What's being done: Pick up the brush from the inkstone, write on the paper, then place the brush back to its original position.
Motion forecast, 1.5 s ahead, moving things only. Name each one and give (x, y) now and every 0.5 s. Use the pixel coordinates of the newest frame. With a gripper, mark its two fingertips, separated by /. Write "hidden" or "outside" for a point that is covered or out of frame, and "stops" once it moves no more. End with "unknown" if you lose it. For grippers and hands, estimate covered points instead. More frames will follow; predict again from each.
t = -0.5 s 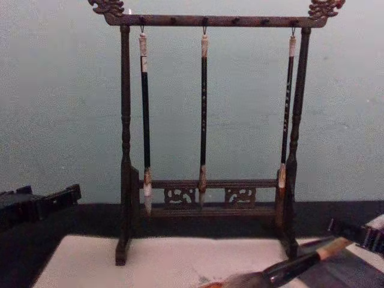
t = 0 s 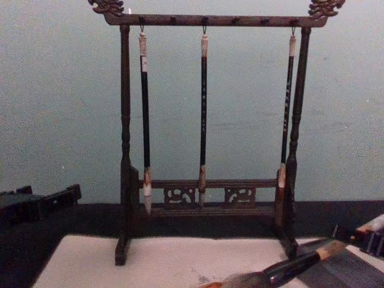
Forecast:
robot's right gripper: (331, 227)/(374, 245) (337, 226)/(382, 242) (329, 215)/(380, 218) (312, 209)/(364, 198)

